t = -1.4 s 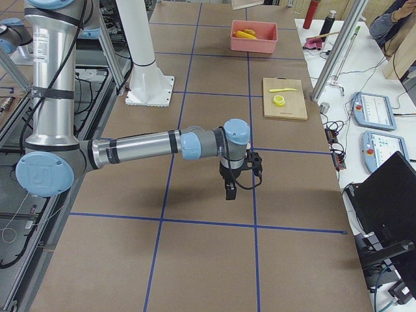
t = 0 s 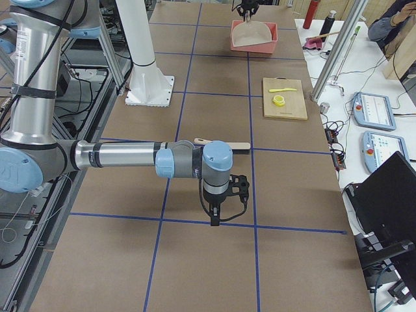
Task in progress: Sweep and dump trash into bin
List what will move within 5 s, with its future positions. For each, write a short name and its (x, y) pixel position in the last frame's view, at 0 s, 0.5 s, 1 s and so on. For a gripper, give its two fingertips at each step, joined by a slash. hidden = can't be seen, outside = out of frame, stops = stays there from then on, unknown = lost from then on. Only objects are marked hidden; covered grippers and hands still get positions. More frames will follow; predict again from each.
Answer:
beige dustpan: (251, 33) (244, 47) (238, 60) (235, 65) (232, 69) stops
robot's left gripper: (249, 21)/(244, 21) (240, 38)/(235, 38) (238, 49)/(233, 48) (237, 55)/(232, 55) (235, 57)/(231, 57) (236, 57)/(231, 56) (238, 57)/(230, 56) (242, 54)/(230, 53) (251, 34)/(238, 38) (258, 3)/(249, 11) outside
robot's right gripper: (213, 200)/(214, 223) (215, 198)/(216, 221) (216, 195)/(218, 217) stops

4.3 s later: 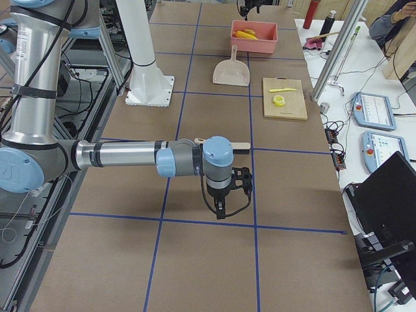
robot's left gripper: (257, 16)/(246, 23) outside outside outside outside stops

